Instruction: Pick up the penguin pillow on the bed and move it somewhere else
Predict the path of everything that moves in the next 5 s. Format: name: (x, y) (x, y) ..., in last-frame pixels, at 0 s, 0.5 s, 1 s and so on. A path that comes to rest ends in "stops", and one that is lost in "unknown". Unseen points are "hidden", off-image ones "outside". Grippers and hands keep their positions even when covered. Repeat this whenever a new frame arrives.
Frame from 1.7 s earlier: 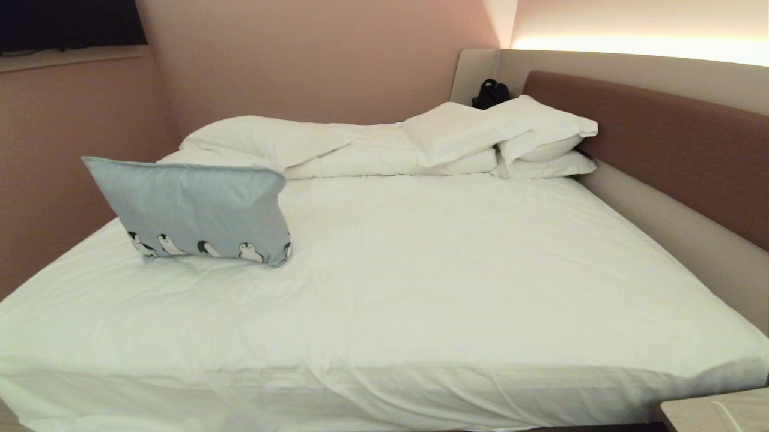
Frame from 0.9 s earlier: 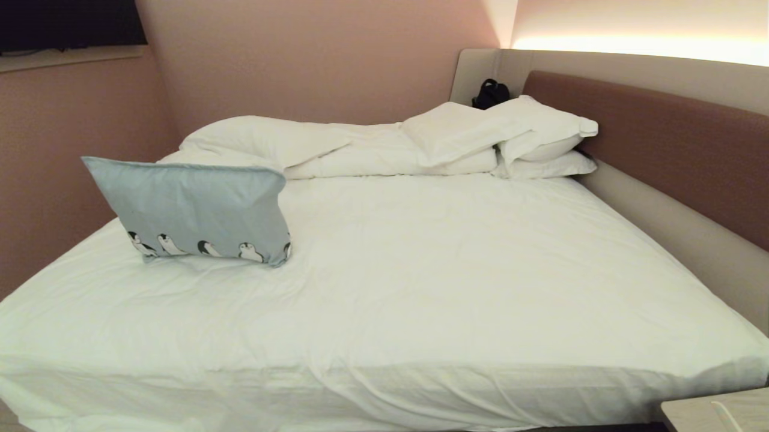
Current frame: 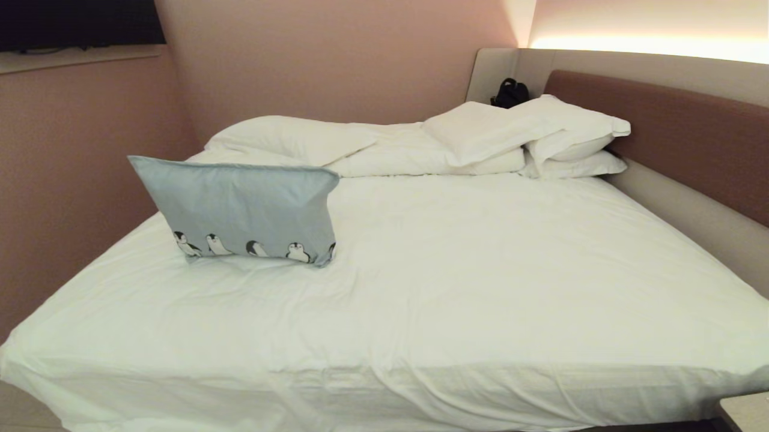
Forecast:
blue penguin pillow: (243, 210) (278, 210) (313, 210) (349, 211) (385, 211) (408, 212) (414, 218) (416, 232) (417, 238) (417, 241) (418, 252)

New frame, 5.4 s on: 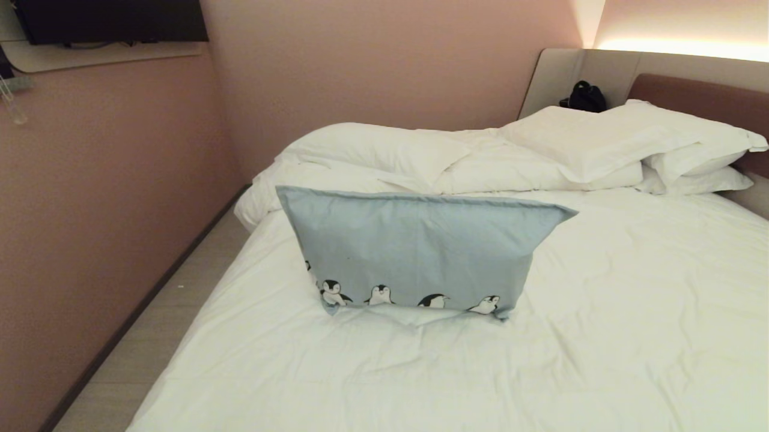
robot's right gripper: outside outside outside outside (721, 265) (574, 178) (512, 172) (478, 165) (463, 174) (455, 180) (447, 186)

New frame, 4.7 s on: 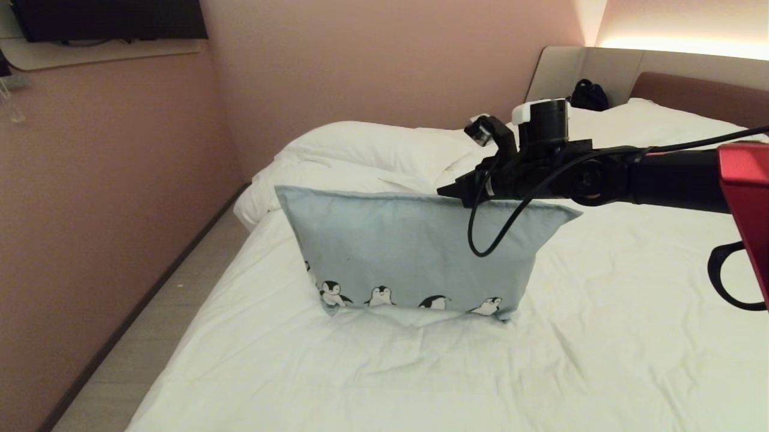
blue penguin pillow: (418, 252) (418, 252) (418, 252) (418, 252) (416, 255) (415, 252) (416, 243) (418, 234) (429, 192) (506, 185) (579, 193)
robot's right gripper: (451, 181) (445, 191) (452, 193) (451, 215) (444, 235) (441, 239) (439, 235) (444, 207) (466, 147) (512, 105) (586, 105)

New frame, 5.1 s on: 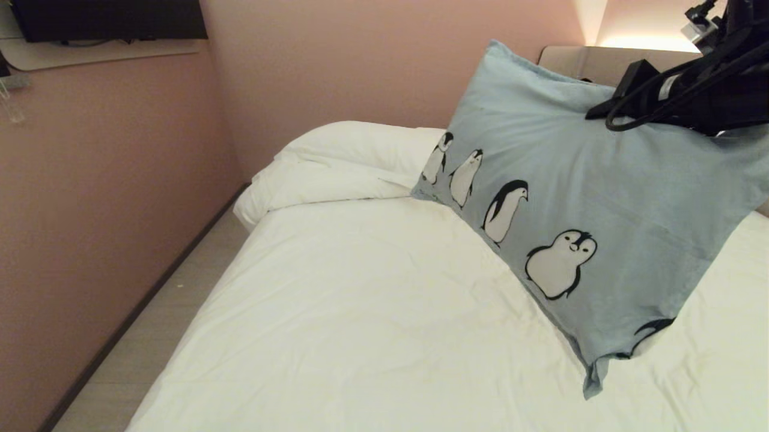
blue penguin pillow: (597, 202) (620, 219) (628, 227) (632, 233) (644, 244) (637, 239) (640, 236) (657, 227) (675, 223) (682, 222) (689, 219)
robot's right gripper: (601, 110) (631, 122) (655, 122) (649, 124) (646, 126) (640, 124) (646, 124) (673, 120) (711, 113) (715, 119) (732, 127)

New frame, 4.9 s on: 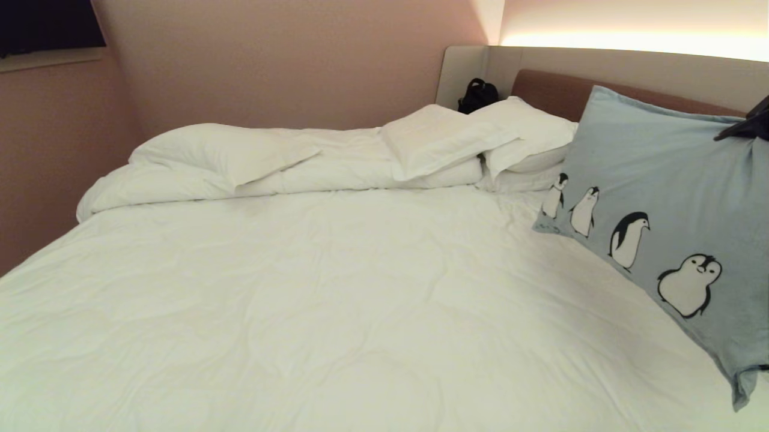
blue penguin pillow: (694, 222) (674, 214) (655, 244) (660, 240) (664, 238) (661, 241) (671, 220) (676, 205) (681, 220) (677, 235) (674, 243)
robot's right gripper: (727, 127) (727, 136) (690, 166) (695, 173) (716, 173) (717, 191) (745, 163) (757, 155) (756, 176) (749, 192) (744, 202)

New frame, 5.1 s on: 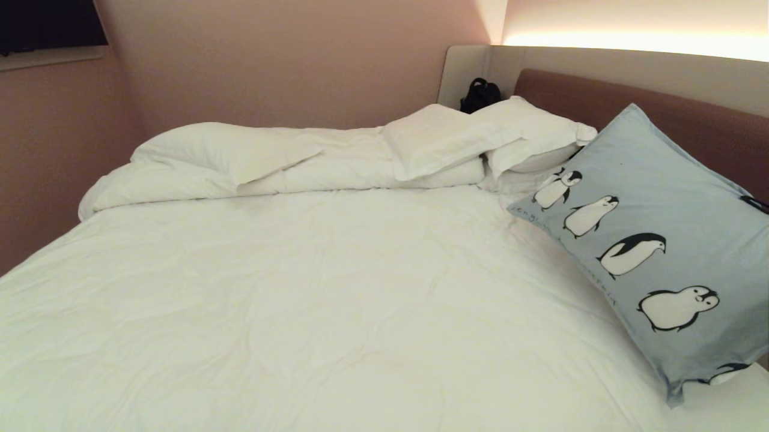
blue penguin pillow: (673, 244) (676, 251) (674, 258) (667, 257) (662, 257) (660, 262) (655, 264) (645, 271) (644, 271) (654, 273) (660, 275)
robot's right gripper: (744, 203) (750, 211) (743, 219) (736, 214) (729, 217) (726, 221) (726, 221) (727, 218) outside outside outside

